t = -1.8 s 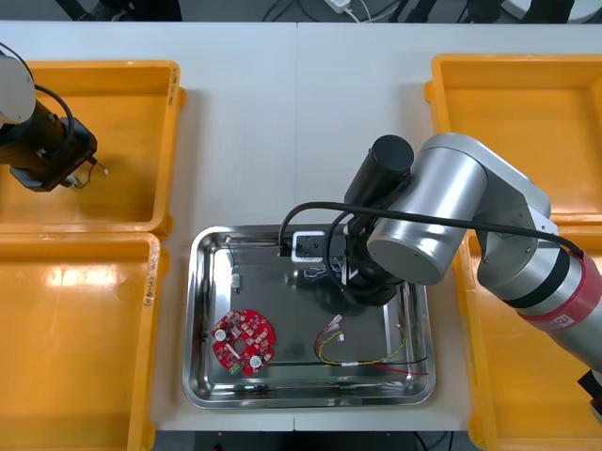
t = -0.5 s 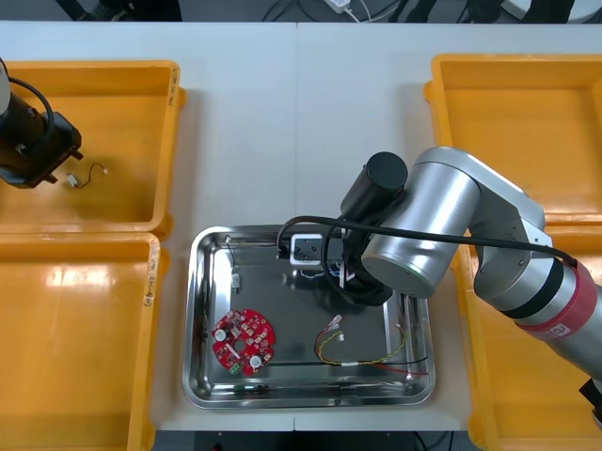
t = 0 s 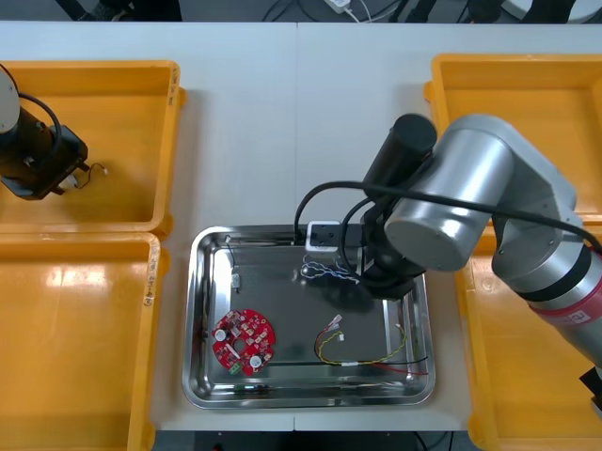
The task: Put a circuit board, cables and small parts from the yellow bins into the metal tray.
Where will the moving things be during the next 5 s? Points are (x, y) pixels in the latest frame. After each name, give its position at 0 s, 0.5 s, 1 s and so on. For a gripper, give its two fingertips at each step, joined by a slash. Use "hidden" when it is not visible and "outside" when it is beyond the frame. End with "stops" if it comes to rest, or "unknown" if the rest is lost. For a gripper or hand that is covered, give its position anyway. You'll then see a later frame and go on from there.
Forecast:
short black cable with white connectors: (88, 176) (88, 174) (92, 172) (83, 129) (108, 141) (188, 179) (248, 213) (263, 247) (267, 257) (269, 273) (275, 277)
robot's left gripper: (84, 169)/(63, 189) (82, 180)/(77, 184) (82, 180)/(77, 185) (71, 133)/(66, 138) (97, 146)/(90, 151) (179, 182)/(172, 187) (237, 215)/(230, 219) (251, 245)/(244, 247) (254, 254)/(247, 257) (258, 266)/(251, 268) (264, 271)/(257, 273)
robot's right gripper: (366, 282)/(368, 251) (381, 226)/(391, 196) (446, 184)/(469, 161) (506, 173)/(539, 163) (546, 182)/(585, 182) (558, 189)/(596, 193) (570, 186)/outside (574, 196)/outside (574, 198)/outside (574, 192)/outside (573, 187)/outside

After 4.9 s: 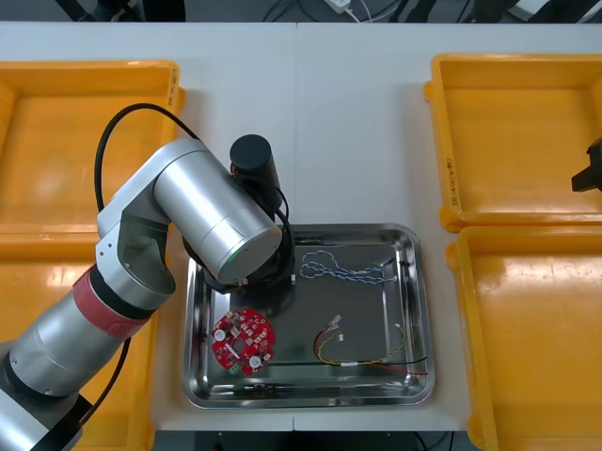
robot's left gripper: (263, 270)/(256, 272) (275, 268)/(245, 276) (272, 253)/(240, 263) (236, 207)/(204, 222) (126, 197)/(89, 205) (54, 224)/(14, 230) (71, 245)/(36, 248) (56, 253)/(20, 257) (52, 265)/(16, 270) (48, 264)/(11, 269) (47, 263)/(11, 268)

